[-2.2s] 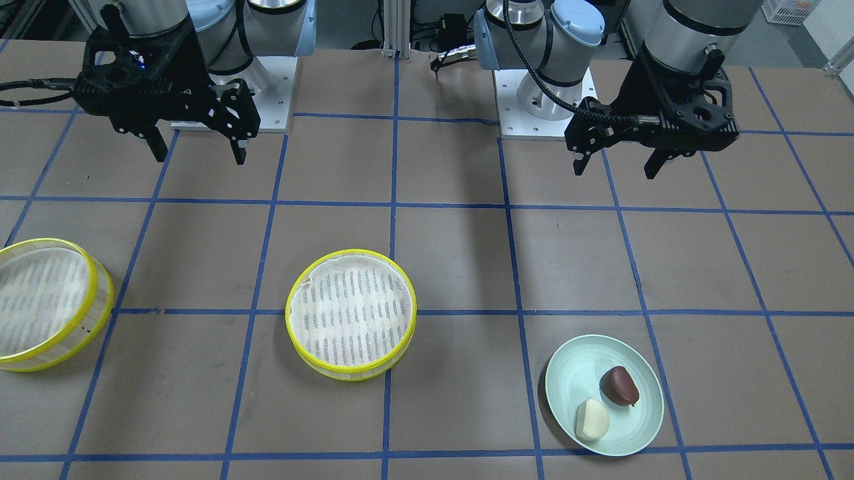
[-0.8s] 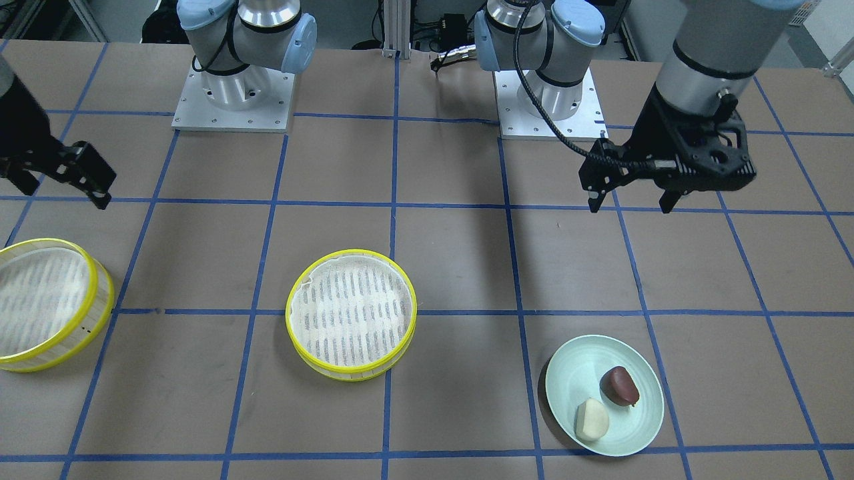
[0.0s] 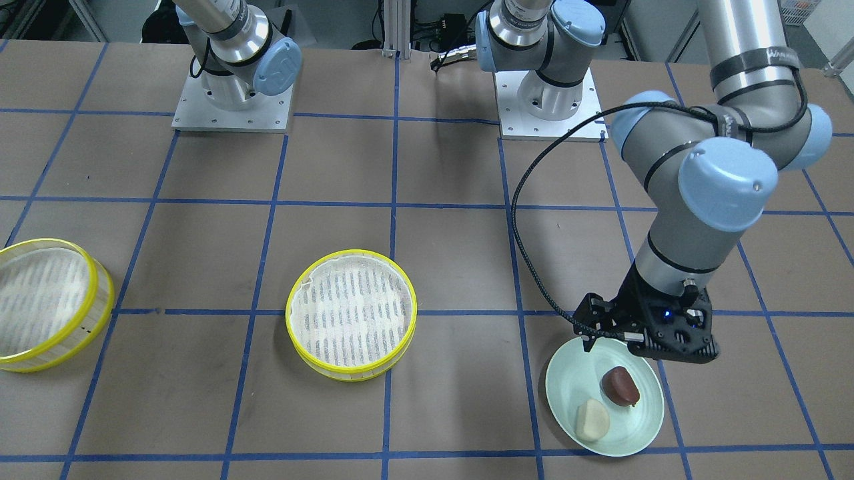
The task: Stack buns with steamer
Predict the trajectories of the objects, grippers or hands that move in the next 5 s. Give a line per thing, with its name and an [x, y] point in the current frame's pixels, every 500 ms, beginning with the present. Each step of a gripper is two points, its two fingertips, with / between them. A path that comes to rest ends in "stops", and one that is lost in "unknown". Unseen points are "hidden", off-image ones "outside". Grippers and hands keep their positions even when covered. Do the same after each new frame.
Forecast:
white bun: [592, 420] [592, 420] [592, 420] [594, 422] [598, 427] [532, 400] [451, 366] [408, 337] [389, 311] [379, 303] [370, 297]
robot's left gripper: [649, 354]/[587, 347] [640, 401]/[586, 386] [618, 421]/[571, 405] [601, 422]/[572, 412] [600, 423]/[591, 421] [538, 399]/[531, 399] [441, 358]/[436, 358] [397, 325]/[392, 325] [397, 308]/[380, 309] [410, 296]/[363, 298] [437, 297]/[385, 299]
robot's right gripper: outside outside outside [8, 290]/outside outside outside outside outside outside outside outside

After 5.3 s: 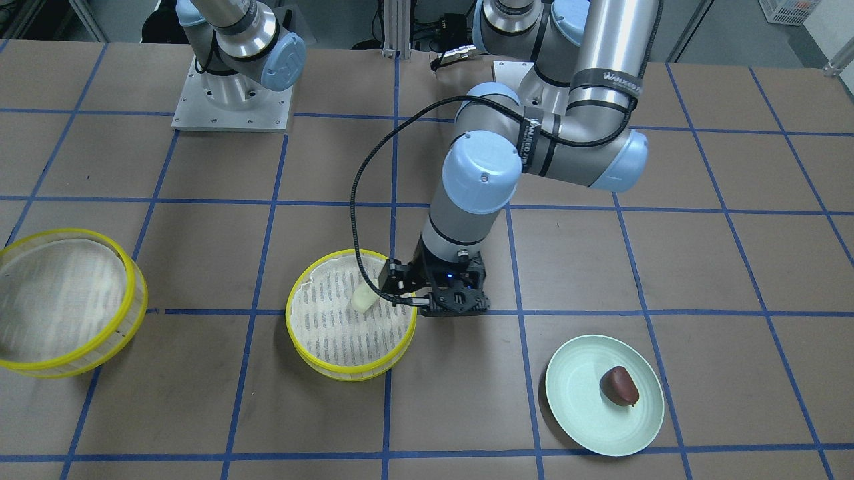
brown bun: [621, 385] [621, 385] [621, 385] [621, 386] [622, 389] [623, 392] [630, 396] [612, 391] [579, 381] [524, 358] [432, 315]
yellow-rimmed steamer tray: [65, 303] [200, 303] [277, 293] [333, 287] [340, 292] [347, 297] stops
robot's left gripper: [505, 313]/[450, 312] [628, 341]/[572, 338] [661, 370]/[608, 371] [654, 383]/[609, 387] [638, 383]/[598, 392] [623, 385]/[600, 391] [619, 390]/[611, 392] [628, 394]/[622, 396] [600, 386]/[595, 388] [524, 357]/[519, 360] [425, 311]/[419, 314]
robot's right gripper: [18, 296]/[12, 296] [126, 290]/[121, 289] [243, 272]/[238, 271] [274, 265]/[269, 264] [278, 273]/[274, 272] [286, 278]/[281, 277] [290, 280]/[286, 280] [299, 282]/[277, 278] [296, 277]/[242, 267] [250, 207]/[185, 198] [232, 153]/[158, 147]

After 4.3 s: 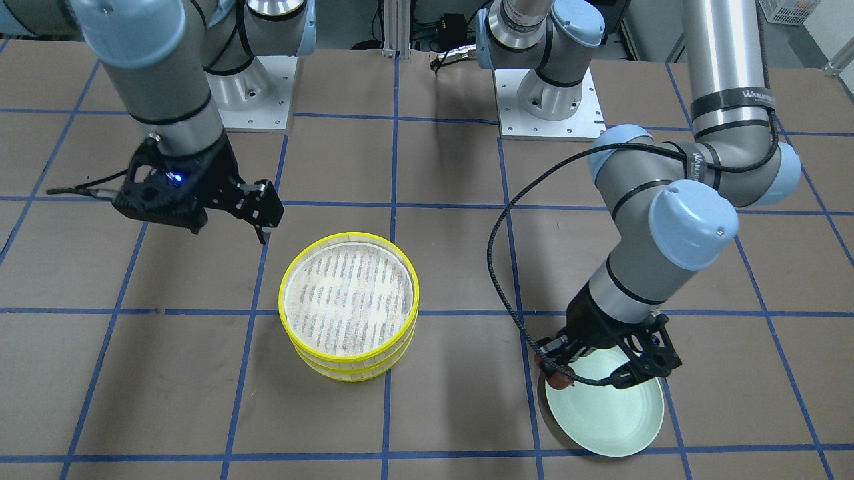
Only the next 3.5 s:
brown bun: [559, 375] [468, 331] [398, 303] [372, 303] [348, 303] stops
robot's left gripper: [555, 370]/[550, 372] [466, 332]/[461, 334] [391, 291]/[382, 294] [399, 277]/[364, 289] [426, 279]/[372, 286] [538, 285]/[479, 282] [613, 252]/[551, 253] [640, 199]/[575, 203]
robot's right gripper: [267, 240]/[207, 231] [238, 160]/[167, 153] [227, 153]/[152, 148] [229, 148]/[152, 148] stops

